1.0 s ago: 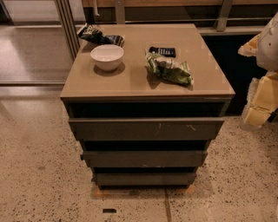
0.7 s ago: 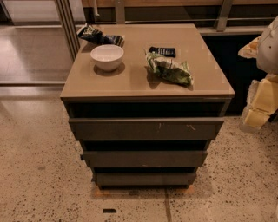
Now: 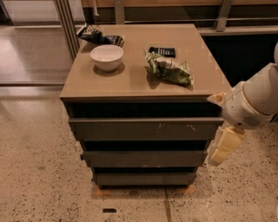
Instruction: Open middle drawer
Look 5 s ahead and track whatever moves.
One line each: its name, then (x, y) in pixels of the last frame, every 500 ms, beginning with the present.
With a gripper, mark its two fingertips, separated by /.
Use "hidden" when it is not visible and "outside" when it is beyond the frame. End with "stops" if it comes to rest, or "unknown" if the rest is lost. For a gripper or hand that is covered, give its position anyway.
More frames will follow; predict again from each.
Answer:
robot gripper: (208, 99)/(212, 163) (188, 119)/(189, 174) (184, 126)/(185, 179) (182, 132)/(184, 185) (179, 145)/(181, 194) (177, 150)/(178, 198) (176, 153)/(177, 202) (177, 155)/(179, 202) (175, 154)/(178, 200) (173, 151)/(175, 195) (171, 148)/(172, 190)

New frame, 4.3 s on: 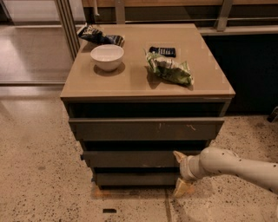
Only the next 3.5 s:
dark gray drawer: (144, 157) (144, 157) (144, 157) (144, 157) (144, 157) (144, 158) (145, 161) (145, 167)
robot gripper: (174, 152)/(175, 196) (172, 149)/(173, 192) (170, 146)/(170, 187) (169, 144)/(169, 184) (168, 144)/(169, 185) (164, 147)/(167, 187) (163, 151)/(167, 191) (164, 158)/(169, 199)

